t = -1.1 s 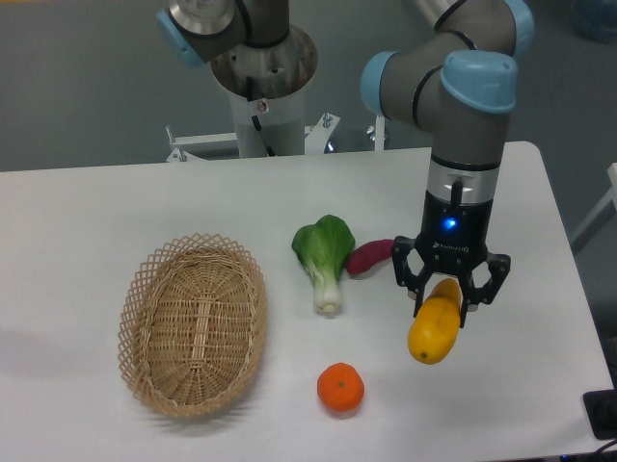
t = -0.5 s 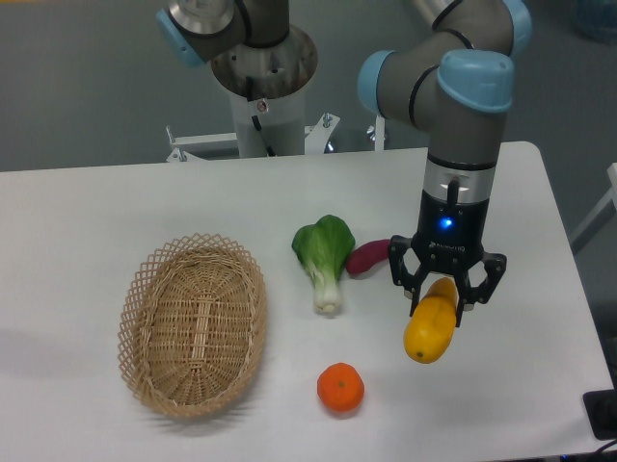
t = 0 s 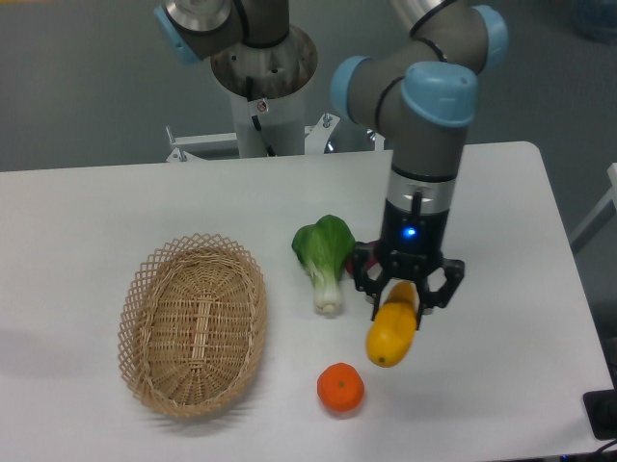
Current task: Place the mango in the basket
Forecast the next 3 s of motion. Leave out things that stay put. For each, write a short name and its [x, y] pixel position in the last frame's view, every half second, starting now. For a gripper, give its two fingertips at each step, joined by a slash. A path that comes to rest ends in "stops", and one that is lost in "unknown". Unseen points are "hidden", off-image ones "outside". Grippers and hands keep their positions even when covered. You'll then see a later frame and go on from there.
yellow mango: [392, 324] [293, 311] [221, 308] [189, 308] [188, 316] [191, 313] [194, 311]
gripper: [414, 328]/[378, 320] [317, 308]/[285, 299] [241, 305]/[215, 293] [209, 303]/[186, 289] [215, 311]/[174, 285] [281, 313]/[230, 294] [401, 295]/[341, 279]

